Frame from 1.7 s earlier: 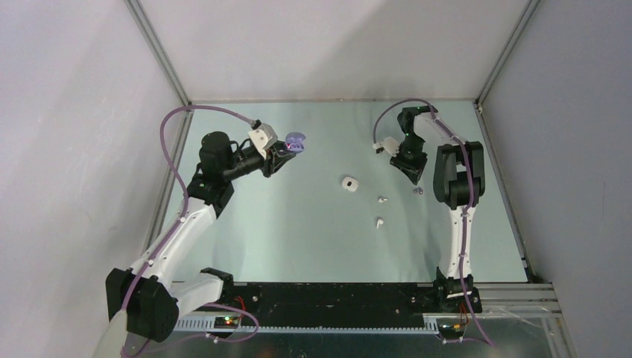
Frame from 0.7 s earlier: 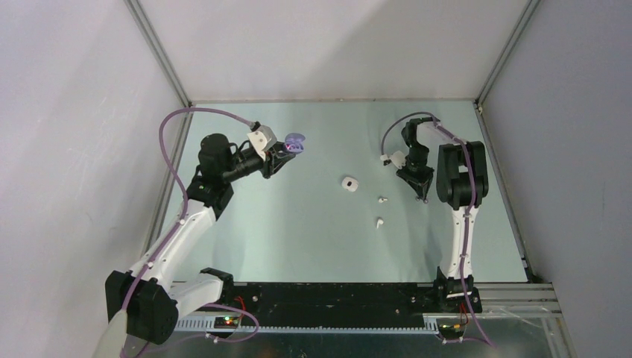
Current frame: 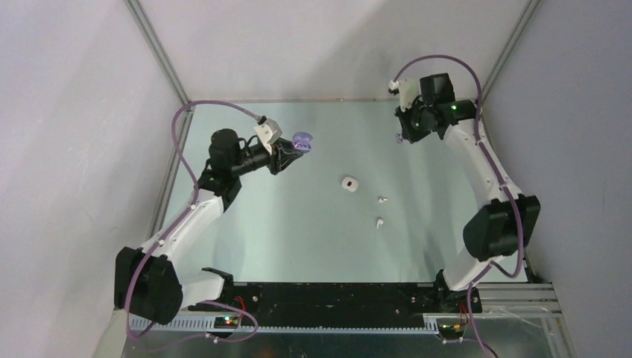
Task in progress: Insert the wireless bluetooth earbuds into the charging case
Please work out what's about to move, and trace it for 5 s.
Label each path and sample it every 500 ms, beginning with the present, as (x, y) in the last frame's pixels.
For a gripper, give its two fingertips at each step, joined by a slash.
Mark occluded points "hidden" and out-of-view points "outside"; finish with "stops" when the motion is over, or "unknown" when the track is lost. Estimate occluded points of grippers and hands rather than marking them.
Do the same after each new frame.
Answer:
purple charging case: (302, 141) (310, 135) (315, 128) (314, 125) (315, 124) (308, 125) (298, 127) (292, 131) (290, 136) (289, 139) (287, 141)
purple earbud: (399, 138) (359, 127) (331, 121) (326, 122) (323, 122) hidden (424, 207) (430, 212) (434, 217) stops
robot's left gripper: (299, 146)/(303, 152) (315, 140)/(318, 147) (312, 133)/(316, 138) (313, 130)/(317, 135) (313, 130)/(317, 135) (313, 130)/(317, 135) (303, 133)/(307, 137) (288, 137)/(293, 141) (288, 142)/(293, 146) (288, 146)/(293, 150) (283, 146)/(288, 151)
robot's right gripper: (403, 137)/(403, 137) (357, 112)/(357, 112) (336, 116)/(336, 116) (331, 119)/(331, 119) (327, 122)/(327, 122) (324, 122)/(324, 122) (342, 121)/(342, 121) (411, 166)/(413, 166) (434, 194)/(436, 190) (443, 207)/(448, 209) (445, 219)/(447, 220)

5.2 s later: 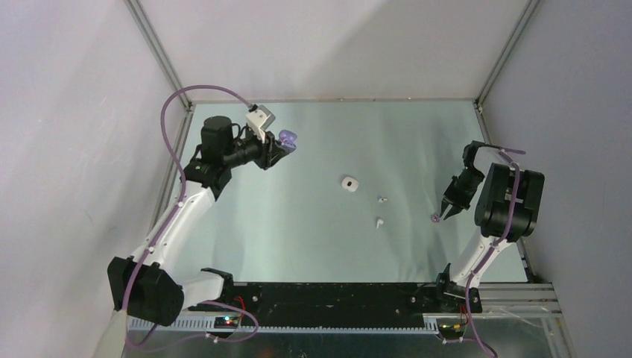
purple charging case: (287, 140) (286, 141) (286, 140) (287, 138) (300, 131) (316, 107) (318, 92) (316, 87) stops
purple earbud: (434, 218) (433, 220) (431, 221) (426, 216) (404, 158) (367, 96) (340, 79) (328, 81) (323, 83) stops
robot's left gripper: (284, 145)/(289, 150) (283, 146)/(288, 151) (283, 146)/(288, 150) (284, 142)/(289, 147) (294, 137)/(299, 142) (322, 115)/(327, 121) (317, 97)/(323, 102) (318, 94)/(324, 99) stops
robot's right gripper: (442, 216)/(444, 218) (436, 219)/(441, 222) (433, 220)/(436, 223) (428, 219)/(428, 219) (414, 164)/(414, 164) (365, 82)/(365, 82) (341, 73)/(341, 73) (331, 77)/(331, 77) (326, 79)/(326, 79) (319, 84)/(328, 79) (329, 85)/(345, 78)

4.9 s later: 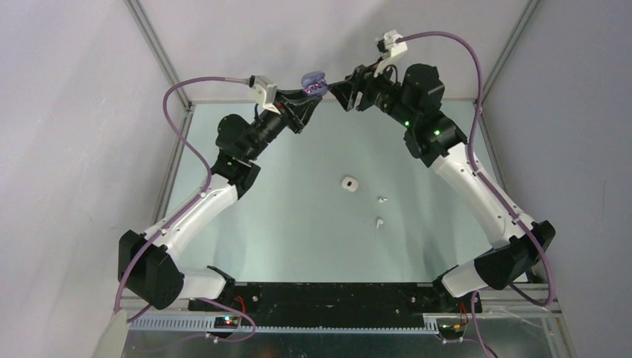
robot's right gripper: (329, 86)/(344, 78) (314, 90)/(330, 84) (316, 85)/(331, 82) (319, 82)/(331, 81) (320, 82)/(332, 81) (322, 80)/(336, 79) (320, 76)/(333, 76) (320, 79)/(332, 78) (317, 81)/(329, 80) (320, 81)/(331, 81) (323, 87)/(336, 84)

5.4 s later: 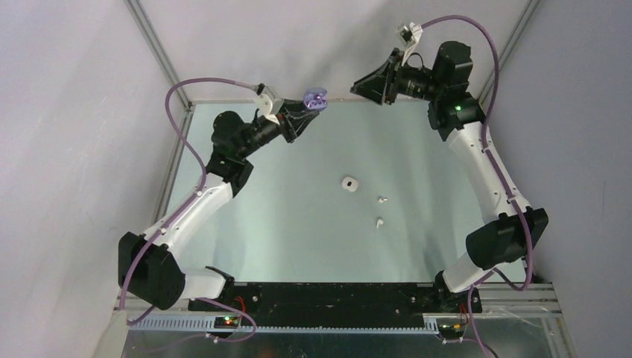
purple charging case: (315, 99) (316, 123) (316, 129) (316, 130) (316, 130) (315, 131) stops
purple earbud: (320, 103) (320, 128) (320, 133) (320, 133) (320, 133) (319, 135) (319, 137) (318, 138) (318, 138) hidden hidden
robot's left gripper: (313, 104)/(318, 110) (314, 130)/(316, 138) (313, 132)/(315, 140) (312, 133)/(315, 141) stops
robot's right gripper: (350, 89)/(352, 85) (332, 130)/(332, 128) (326, 137)/(327, 131) (323, 136)/(324, 130) (321, 133)/(321, 129) (322, 132)/(322, 132) (323, 135)/(323, 135) stops

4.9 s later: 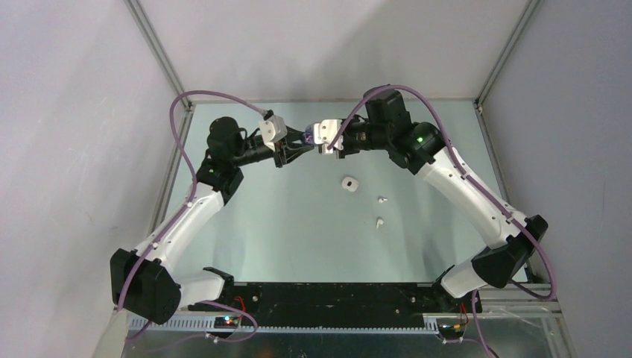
purple charging case: (313, 135) (313, 135) (313, 131) (313, 137) (313, 137) (310, 128) (310, 160) (306, 177) (301, 179) stops
robot's left gripper: (311, 137)/(314, 145) (311, 137)/(314, 145) (310, 134)/(313, 141) (310, 139)/(312, 146) (309, 139)/(312, 146) (308, 128)/(311, 133) (308, 161)/(312, 162) (299, 182)/(305, 180) (276, 175)/(290, 172) (258, 151)/(274, 148) (259, 149)/(274, 147)
robot's right gripper: (323, 137)/(323, 137) (321, 138)/(321, 138) (329, 139)/(330, 124) (329, 137)/(332, 104) (314, 159)/(312, 128) (327, 166)/(329, 133) (371, 175)/(388, 157) (377, 184)/(395, 172) (358, 193)/(368, 176) (346, 189)/(356, 172) (351, 193)/(357, 182)

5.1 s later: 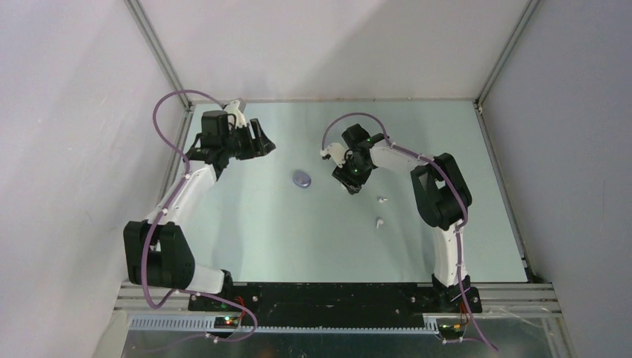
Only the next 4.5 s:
white charging case: (350, 184) (348, 181) hidden hidden hidden hidden hidden hidden (314, 133) (312, 133)
robot's left gripper: (259, 148)/(274, 146) (266, 147)/(278, 145) (305, 136)/(312, 138) (315, 141)/(322, 145) (322, 143)/(325, 145) (323, 140)/(325, 142) (323, 141)/(325, 142) (315, 142)/(316, 146) (317, 135)/(317, 141) (317, 137)/(318, 143)
robot's right gripper: (351, 193)/(357, 183) (350, 191)/(355, 182) (342, 152)/(346, 139) (332, 153)/(336, 140) (327, 151)/(332, 138) (325, 147)/(331, 135) (322, 147)/(328, 134) (338, 138)/(345, 117) (321, 151)/(324, 134) (318, 139)/(320, 132)

